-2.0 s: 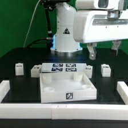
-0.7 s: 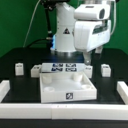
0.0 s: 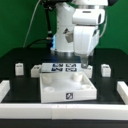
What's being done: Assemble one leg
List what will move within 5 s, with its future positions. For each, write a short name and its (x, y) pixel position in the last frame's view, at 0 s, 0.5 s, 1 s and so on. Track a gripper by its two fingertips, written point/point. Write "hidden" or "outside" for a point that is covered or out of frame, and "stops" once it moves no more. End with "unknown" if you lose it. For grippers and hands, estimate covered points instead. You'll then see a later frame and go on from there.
white square tabletop: (66, 88) (66, 88) (66, 88) (66, 88) (66, 88) (68, 89) (68, 89) (83, 92) (96, 96) stops
gripper: (83, 67)/(86, 62) (76, 69)/(73, 63) (75, 71)/(72, 65) (69, 79)/(65, 72) (67, 80)/(65, 76) (67, 78)/(66, 78) (70, 78)/(70, 78) (87, 82)/(87, 82) (95, 85)/(94, 84) (96, 88)/(93, 82) (96, 89)/(92, 81)

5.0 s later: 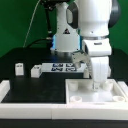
white table leg with tags: (106, 70) (106, 70) (106, 70) (106, 70) (106, 70) (106, 70) (106, 70) (106, 70) (106, 70) (108, 67) (111, 58)
gripper: (96, 89)/(92, 81) (96, 71)/(96, 65) (94, 71)/(98, 65) (97, 68)/(112, 65) (101, 67)/(119, 65) (99, 66)/(116, 65) (99, 66)/(115, 65) (99, 69)/(114, 68) (100, 70)/(112, 69) (103, 69)/(110, 69) (105, 58)/(113, 57)

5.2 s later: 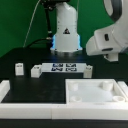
white table leg with tags: (112, 55) (110, 53) (107, 50) (108, 53) (113, 57) (117, 60) (122, 65) (124, 72) (123, 77) (123, 81) (122, 85)
gripper: (107, 54)/(114, 53) (106, 57)/(114, 56) (103, 50)/(111, 49) (103, 53)/(111, 52) (109, 57)/(119, 55) (108, 58)/(118, 56) (118, 64)/(127, 62) (115, 72)/(125, 71) (114, 76)/(124, 75) (115, 80)/(125, 79) (115, 83)/(125, 81)

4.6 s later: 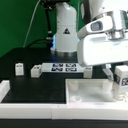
white table leg with tags: (122, 82) (121, 86) (121, 89) stops
gripper: (116, 81)/(125, 79) (115, 84)/(125, 83) (114, 88)/(124, 87) (109, 89)/outside (110, 82)/outside (111, 74)/outside (111, 77)/outside (111, 80)/outside (113, 82)/outside (116, 80)/(127, 78) (116, 79)/outside

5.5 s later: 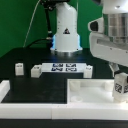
gripper: (120, 78)/outside (113, 80)/outside (114, 84)/outside (115, 84)/outside (119, 82)/outside (116, 81)/(127, 83) (117, 80)/(127, 84) (110, 79)/outside (110, 84)/outside (115, 84)/outside (120, 83)/outside

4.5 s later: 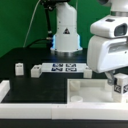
gripper: (115, 84)/outside (120, 83)/outside (117, 81)/outside (117, 81)/(127, 84) (113, 79)/outside (115, 82)/outside (115, 85)/outside (114, 87)/(127, 80) (119, 85)/(126, 82) (118, 83)/outside (117, 82)/outside

